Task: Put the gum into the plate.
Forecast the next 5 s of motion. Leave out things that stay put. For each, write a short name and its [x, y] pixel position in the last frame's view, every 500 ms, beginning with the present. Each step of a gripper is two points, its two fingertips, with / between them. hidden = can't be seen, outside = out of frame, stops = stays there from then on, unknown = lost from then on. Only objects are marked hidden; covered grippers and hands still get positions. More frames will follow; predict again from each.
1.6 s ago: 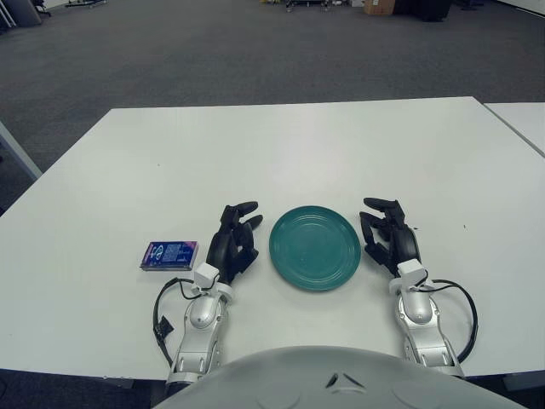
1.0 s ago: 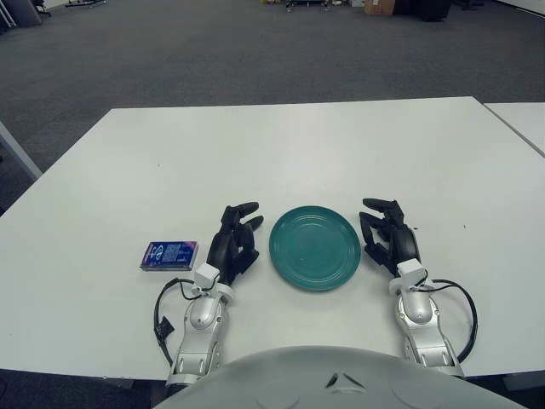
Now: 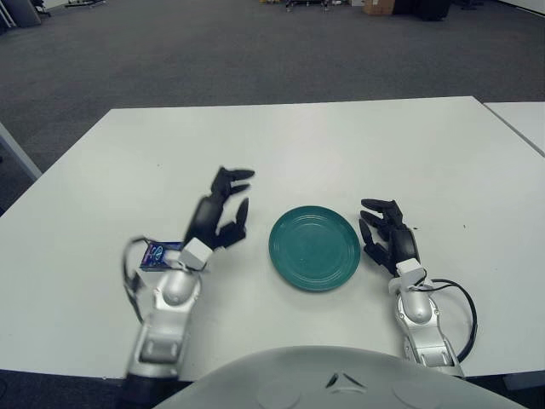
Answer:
left gripper: [247, 199]/[254, 173] [228, 210]/[236, 173] [209, 222]/[218, 173] [196, 237]/[209, 187] [184, 254]/[203, 204] [177, 267]/[200, 219] [176, 271]/[194, 228] [177, 275]/[195, 232] [176, 272]/[193, 233] [170, 265]/[189, 236] [161, 265]/[186, 239]
right gripper: [359, 219]/[361, 202] [360, 219]/[361, 202] [361, 220]/[362, 202] [362, 220]/[363, 202] [364, 220]/[364, 203] [368, 220]/[368, 203] [371, 221]/[371, 203] [372, 221]/[372, 203] stops

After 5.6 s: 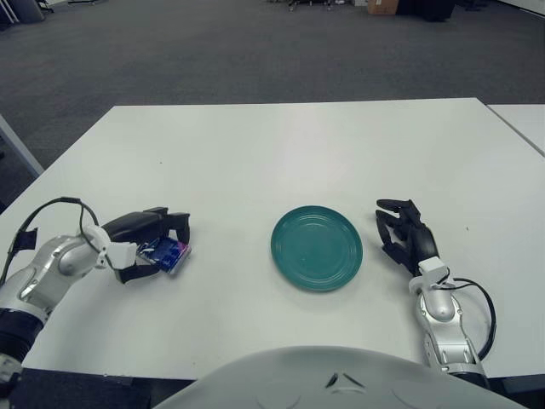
blue gum pack: [163, 254] [181, 240] [199, 226] [237, 223] [282, 220] [314, 224] [324, 224] [327, 225] [324, 235] stops
left gripper: [158, 269]/[185, 243] [176, 257]/[203, 227] [195, 244]/[220, 211] [232, 242]/[259, 209] [273, 237]/[300, 208] [303, 238]/[328, 211] [313, 238]/[337, 212] [317, 237]/[342, 210] [312, 247]/[346, 202] [301, 254]/[342, 200] [281, 233]/[307, 193]
right gripper: [377, 218]/[377, 203] [376, 217]/[376, 202] [375, 217]/[375, 201] [374, 216]/[374, 201] [371, 216]/[371, 201] [364, 217]/[365, 201] [358, 219]/[359, 202] stops

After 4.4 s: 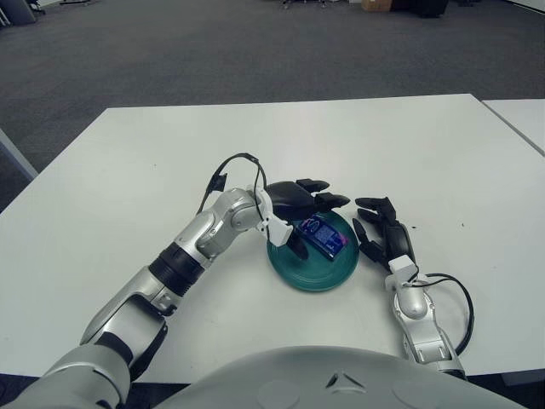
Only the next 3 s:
left gripper: [306, 258]/[349, 201] [285, 237]/[314, 195] [264, 216]/[279, 188] [246, 201]/[251, 185] [244, 212]/[251, 195] [243, 217]/[252, 200] [244, 221]/[253, 202]

